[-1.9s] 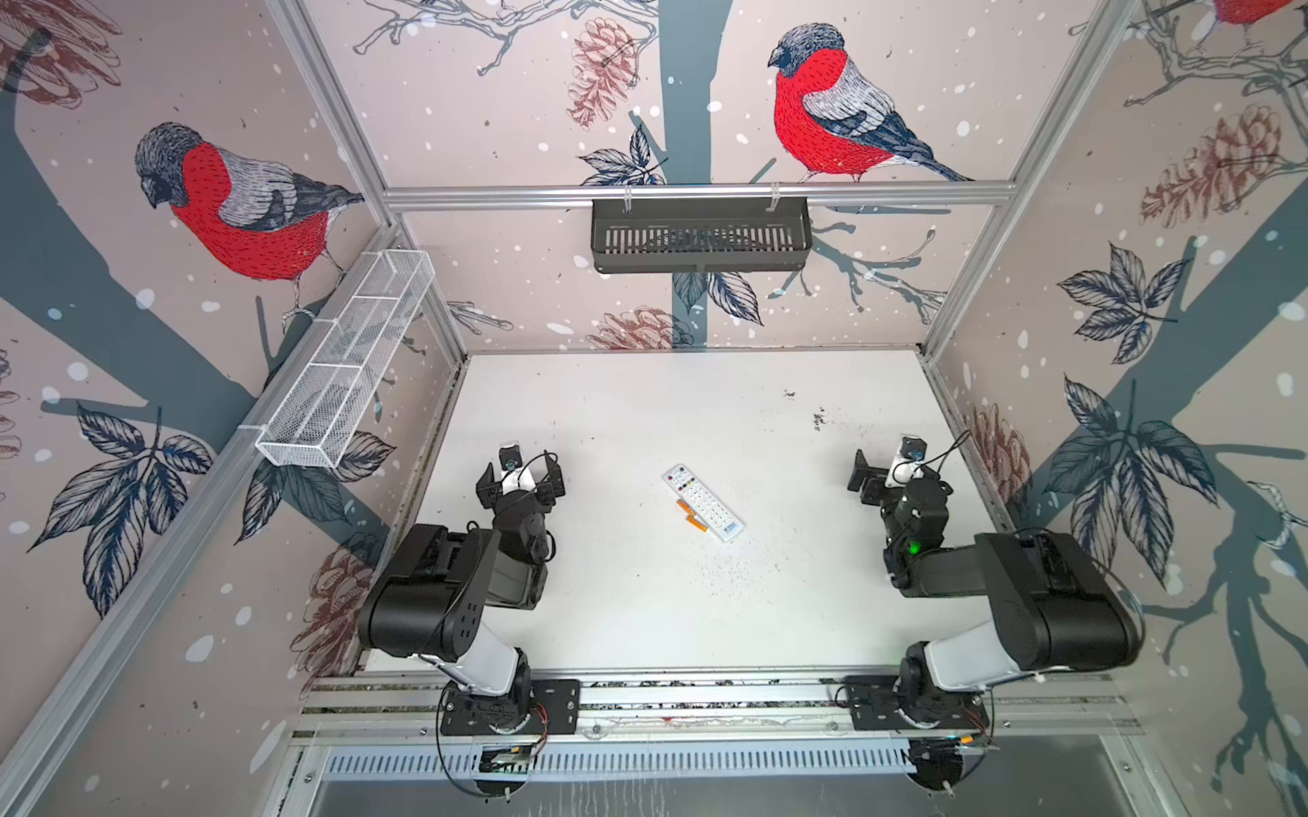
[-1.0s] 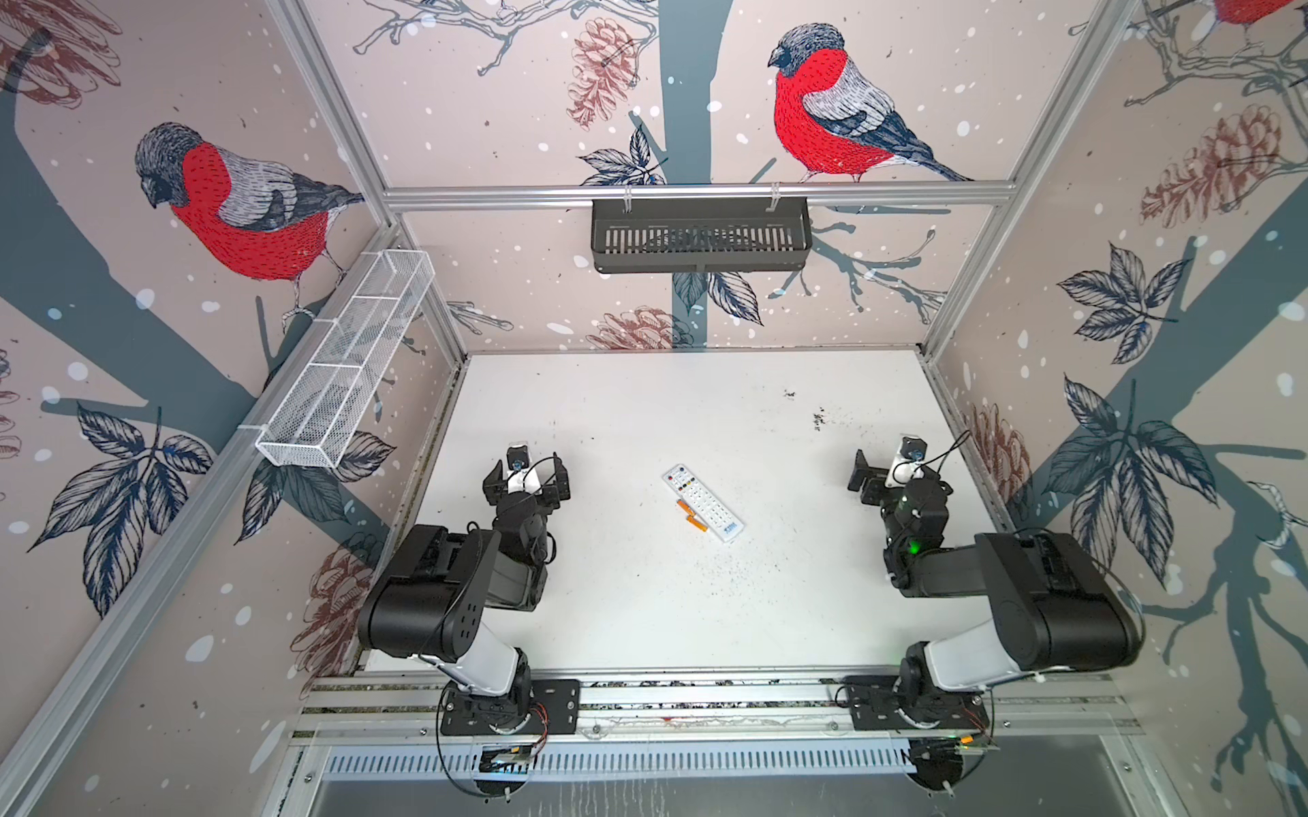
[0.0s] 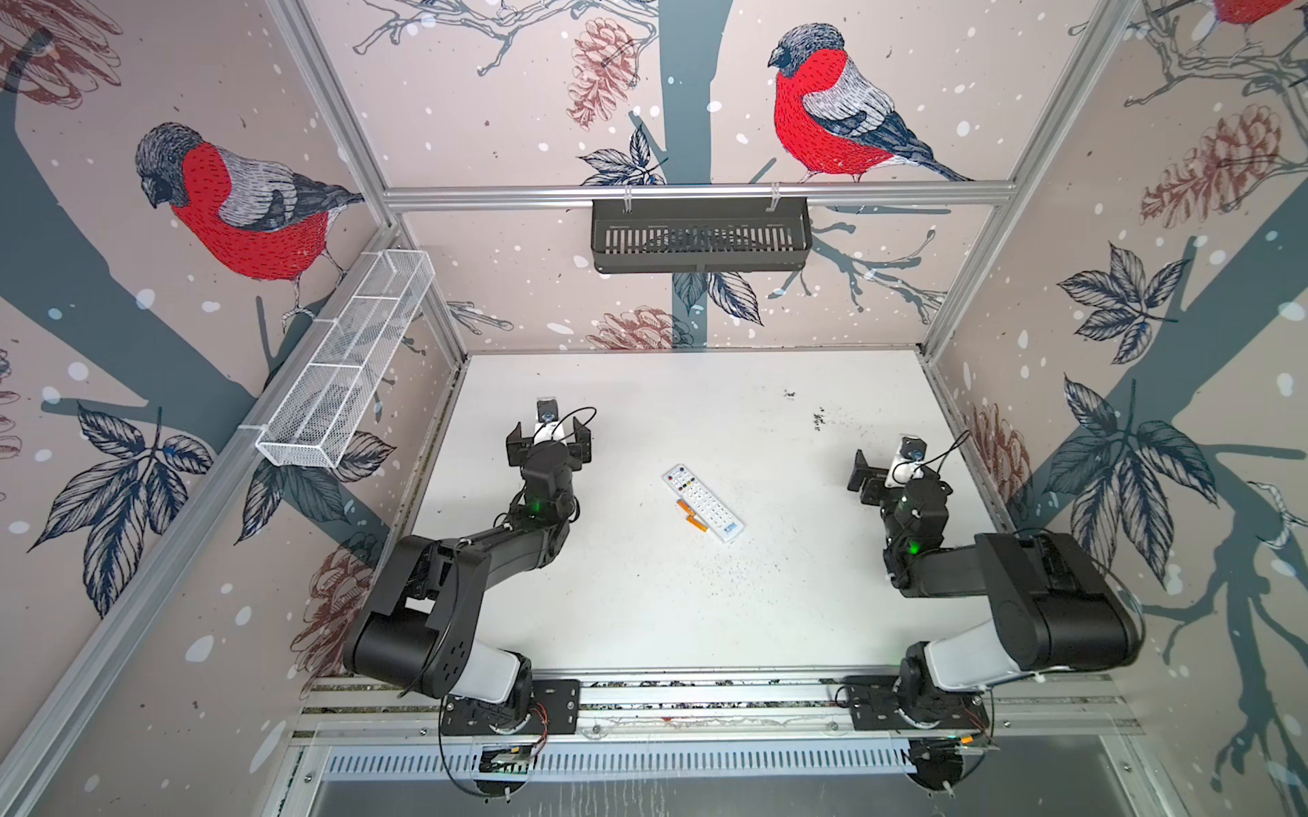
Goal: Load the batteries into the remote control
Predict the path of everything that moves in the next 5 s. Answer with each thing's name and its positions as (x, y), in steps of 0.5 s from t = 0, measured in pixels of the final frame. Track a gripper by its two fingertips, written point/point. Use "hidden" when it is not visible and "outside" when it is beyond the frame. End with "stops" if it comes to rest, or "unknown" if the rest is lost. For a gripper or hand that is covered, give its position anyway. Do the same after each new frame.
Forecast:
white remote control: (703, 502) (703, 502) (703, 502) (703, 502) (703, 502) (711, 483) (717, 448) (709, 445) (695, 462) stops
left gripper: (515, 427)/(582, 425) (535, 420)/(613, 417) (546, 443)/(615, 443) (607, 452)/(624, 480) (626, 455)/(626, 492) (638, 460)/(635, 496) (657, 449)/(676, 477) (675, 432)/(700, 466) (695, 421)/(699, 460) (693, 429)/(696, 450) (688, 423)/(690, 435)
right gripper: (858, 455)/(924, 462) (851, 449)/(917, 455) (807, 438)/(871, 440) (734, 514)/(771, 494) (712, 534)/(736, 513) (723, 515)/(744, 496) (729, 486)/(751, 470) (734, 494)/(748, 471) (730, 515)/(736, 484) (726, 516)/(731, 483) (695, 508)/(714, 468)

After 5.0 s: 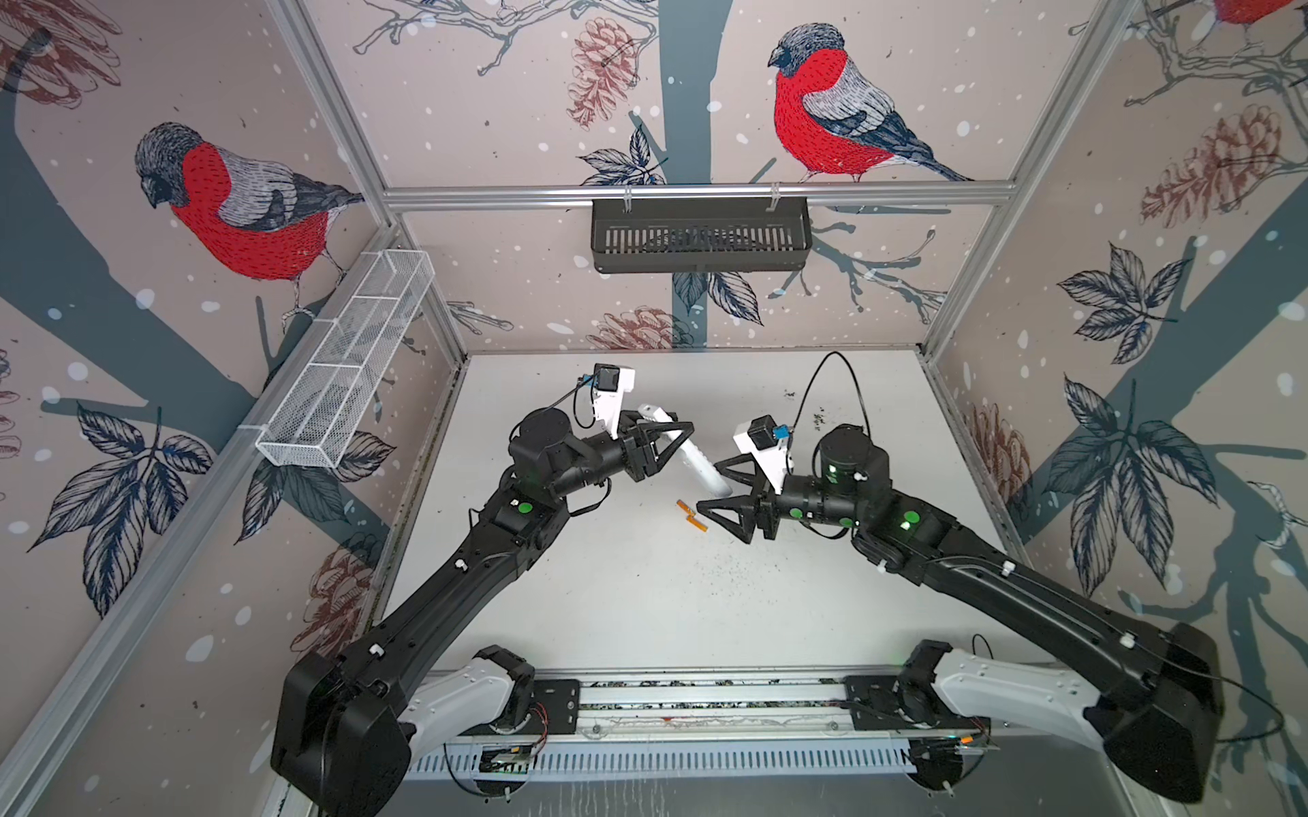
white remote control: (687, 455) (681, 458) (682, 458) (686, 466) (691, 481) (695, 491) (690, 486) (683, 476) (650, 497) (620, 513) (600, 520)
white battery cover: (711, 484) (701, 482) (701, 482) (704, 495) (708, 518) (711, 532) (707, 525) (701, 513) (673, 521) (646, 529) (626, 535)
left gripper: (689, 423)/(691, 435) (681, 425)/(683, 435) (685, 426)/(686, 438) (689, 439)/(691, 450) (693, 458)/(699, 469) (697, 471)/(705, 480) (694, 466)/(702, 474) (685, 455)/(693, 464) (642, 480)/(652, 484) (607, 497)/(619, 500) (591, 502)/(601, 506)
right gripper: (697, 509)/(715, 468) (670, 500)/(699, 468) (678, 493)/(703, 468) (687, 501)/(710, 477) (698, 520)/(718, 493) (704, 532)/(722, 503) (706, 522)/(724, 491) (711, 502)/(728, 470) (687, 507)/(698, 491) (656, 513)/(664, 507) (624, 518)/(631, 511)

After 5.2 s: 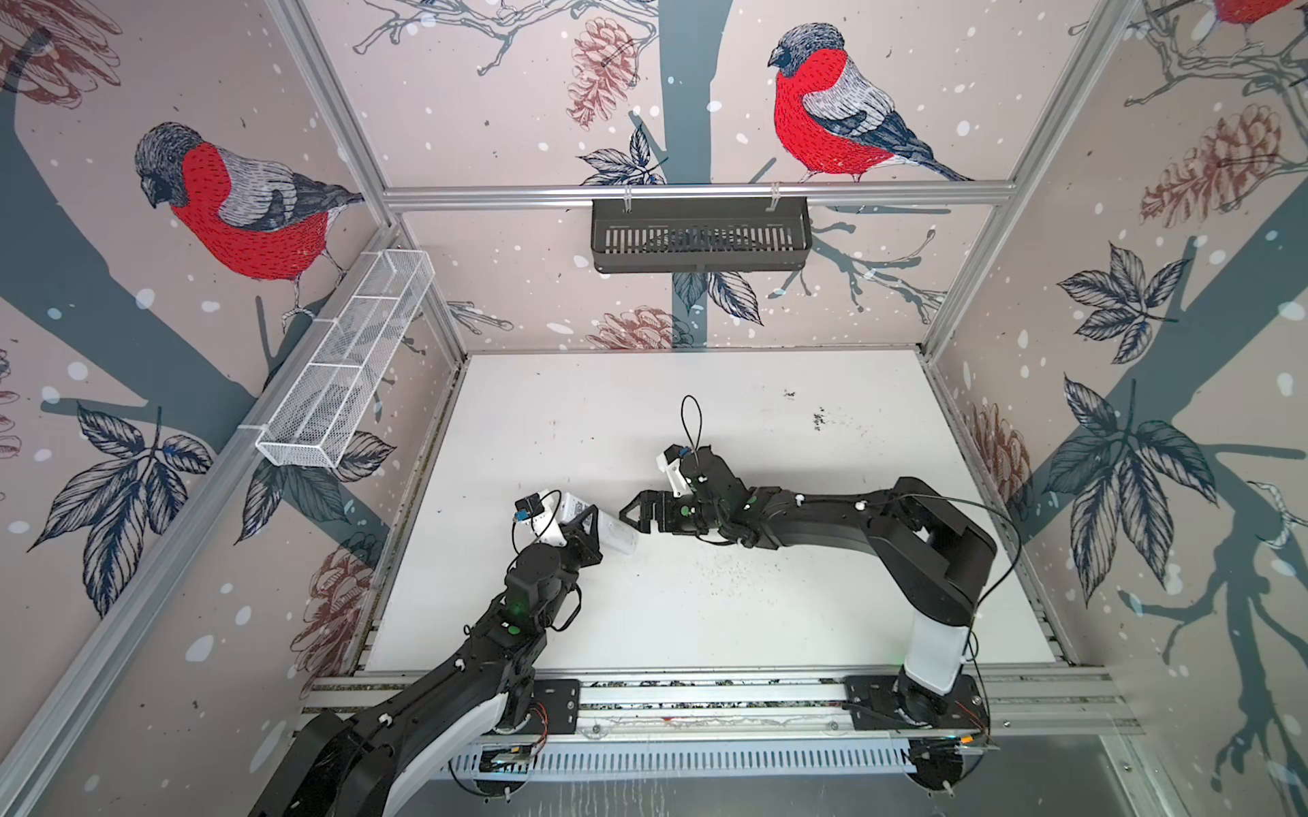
white remote control: (595, 523) (587, 523) (582, 523) (578, 523) (580, 523) (587, 523) (589, 523) (601, 517) (625, 502) stops
white battery cover: (621, 537) (613, 535) (609, 535) (607, 535) (609, 535) (614, 536) (616, 537) (627, 534) (650, 527) stops
left gripper: (587, 507)/(597, 511) (578, 504)/(591, 509) (574, 504)/(585, 509) (570, 504)/(580, 509) (572, 505)/(582, 509) (578, 506)/(589, 510) (579, 504)/(589, 509) (591, 498)/(602, 503) (619, 482)/(630, 490) stops
right gripper: (619, 517)/(625, 511) (603, 527)/(609, 519) (600, 526)/(606, 518) (594, 523)/(600, 515) (596, 523)/(602, 515) (608, 524)/(614, 516) (615, 524)/(621, 516) (625, 531)/(637, 514) (646, 545)/(670, 509) (646, 535)/(668, 505) (642, 531)/(659, 509)

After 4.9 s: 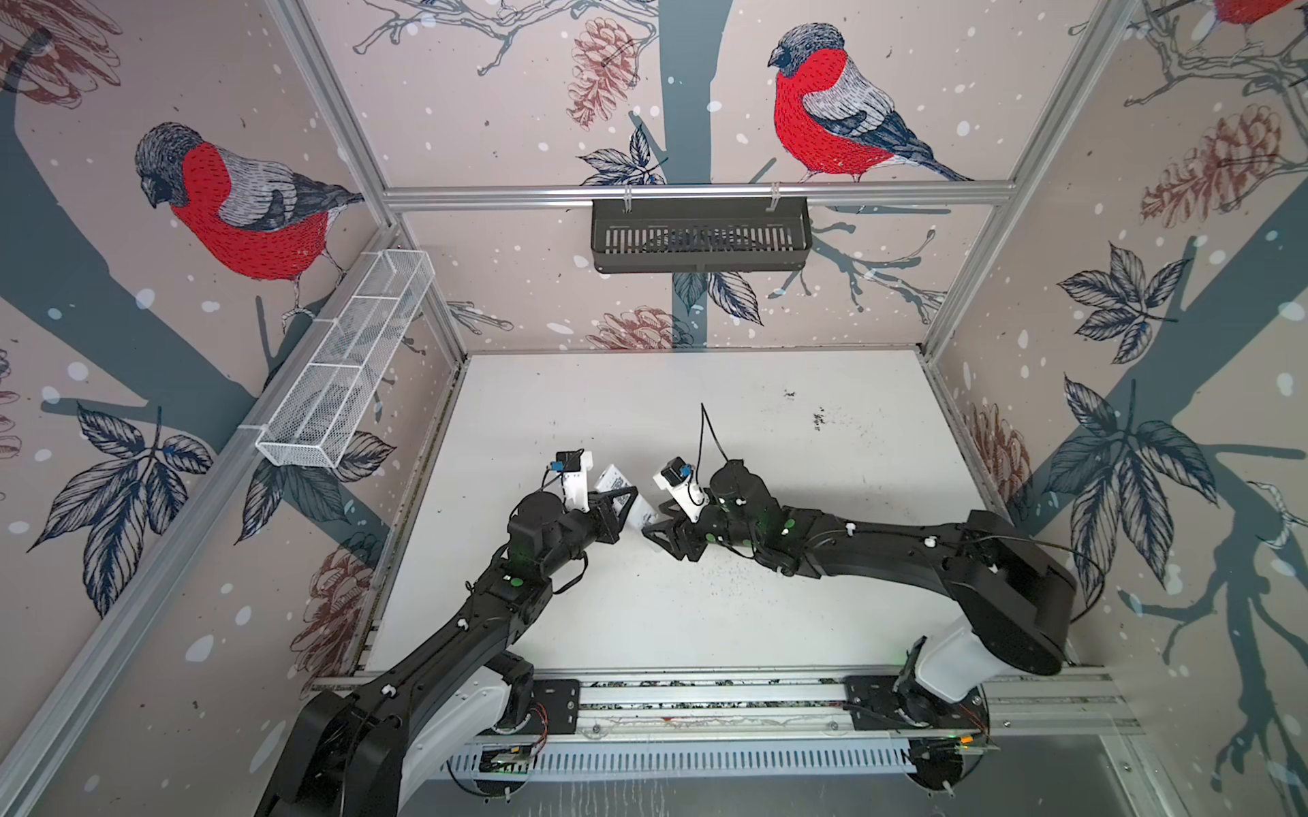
white battery cover: (652, 529) (652, 531) (652, 531) (652, 531) hidden hidden hidden (783, 517) (783, 517) hidden hidden
right gripper: (642, 531)/(660, 509) (642, 527)/(654, 511) (648, 517)/(658, 502) (642, 523)/(654, 509) (660, 503)/(671, 493) (683, 499)/(690, 489) (707, 503)/(709, 490) (732, 507)/(729, 492) (705, 521)/(697, 504) (692, 533)/(680, 515) (690, 541)/(678, 523)

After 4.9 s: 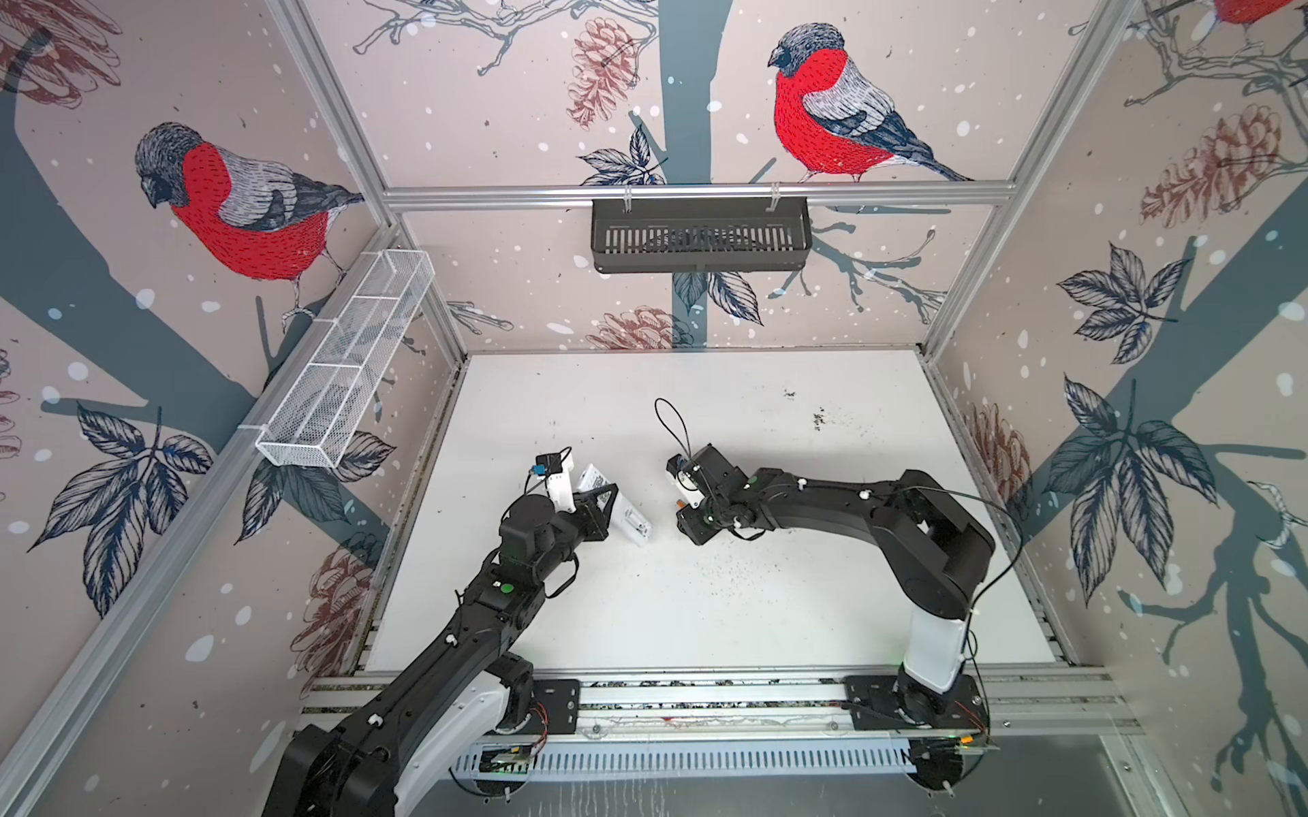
orange battery: hidden hidden hidden hidden (676, 596) (673, 598) hidden hidden hidden (758, 507) (766, 501)
right gripper: (691, 539)/(679, 521) (688, 545)/(676, 528) (686, 561)/(678, 545) (686, 585)/(684, 567) (685, 608)/(690, 590) (680, 616)/(681, 596) (695, 605)/(696, 590) (709, 572)/(712, 557) (722, 534)/(725, 518) (730, 500)/(736, 484) (735, 494)/(738, 478)

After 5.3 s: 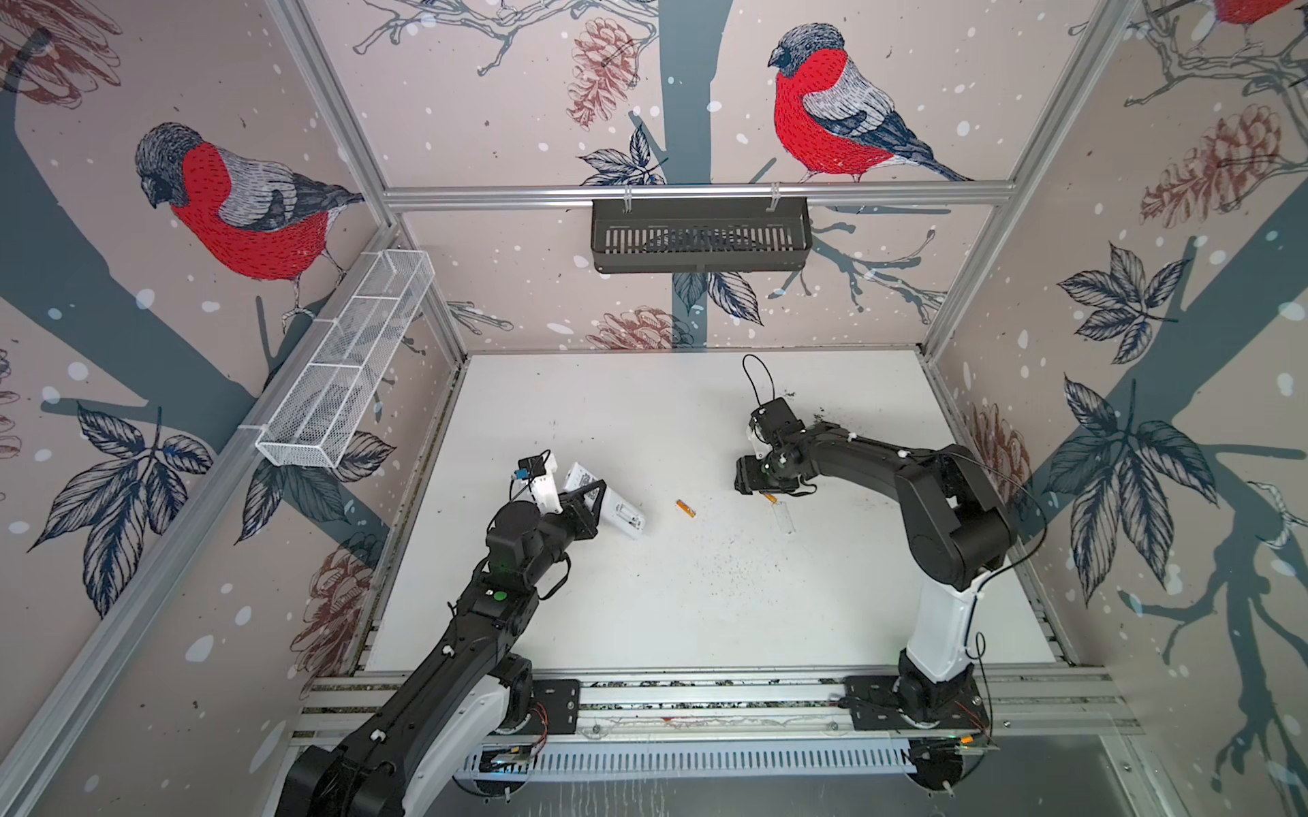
right gripper: (738, 490)/(740, 474) (723, 500)/(721, 484) (730, 504)/(731, 485) (742, 490)/(744, 472) (735, 518)/(733, 501) (739, 536)/(738, 518) (750, 515)/(750, 496) (752, 499)/(750, 482) (740, 505)/(735, 489) (732, 515)/(726, 499) (734, 523)/(726, 507)

